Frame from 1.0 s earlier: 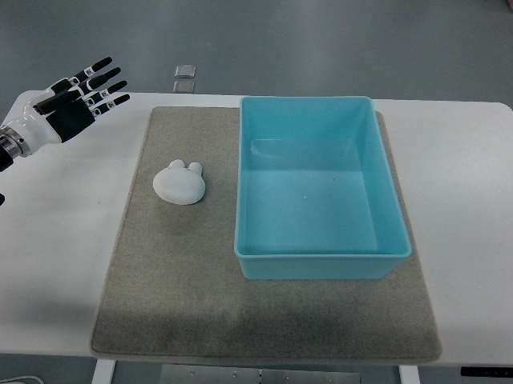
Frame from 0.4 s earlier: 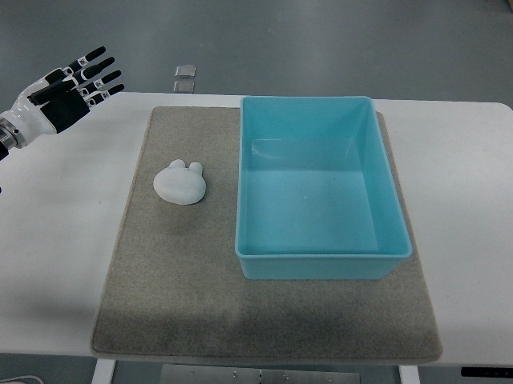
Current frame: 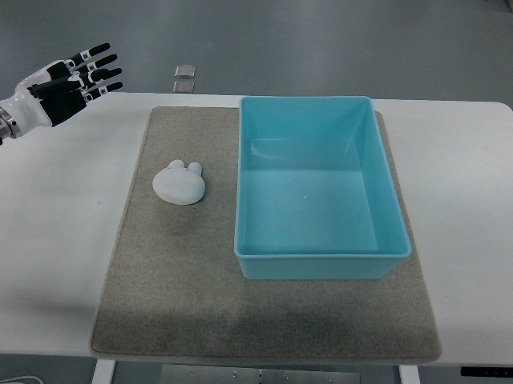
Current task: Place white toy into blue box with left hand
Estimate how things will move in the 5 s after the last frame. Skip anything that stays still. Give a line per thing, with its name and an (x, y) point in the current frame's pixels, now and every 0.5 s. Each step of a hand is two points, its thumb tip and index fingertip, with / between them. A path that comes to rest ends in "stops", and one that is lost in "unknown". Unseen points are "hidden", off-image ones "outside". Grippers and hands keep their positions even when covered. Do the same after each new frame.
white bunny plush toy: (180, 183) (180, 183) (180, 183) (180, 183) (180, 183) (180, 183) (180, 183) (179, 182) (177, 176) (201, 160) (241, 141)
black and white robot hand: (107, 73)/(108, 46) (123, 115)/(128, 71) (142, 153)/(157, 97) (159, 181)/(184, 121) (163, 206)/(198, 151) (168, 206)/(203, 152) (176, 208)/(211, 154) (177, 203)/(211, 155) (178, 192)/(196, 161) (204, 173)/(218, 146) (244, 155)/(259, 127)

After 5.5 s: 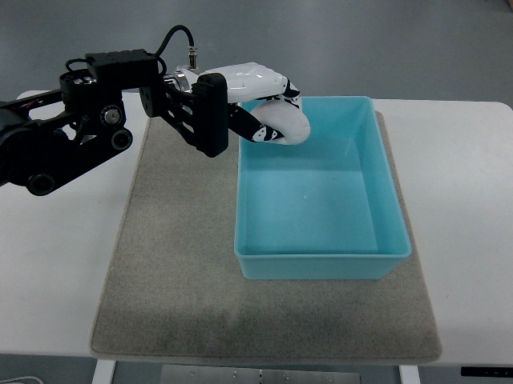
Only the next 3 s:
white bunny plush toy: (281, 122) (306, 165) (278, 204) (273, 182) stops
black and white robot hand: (283, 136)/(300, 107) (299, 175)/(344, 121) (268, 117)/(284, 42) (190, 80)/(188, 39) (141, 79)/(146, 58) (132, 81)/(141, 65) (131, 80)/(139, 63)

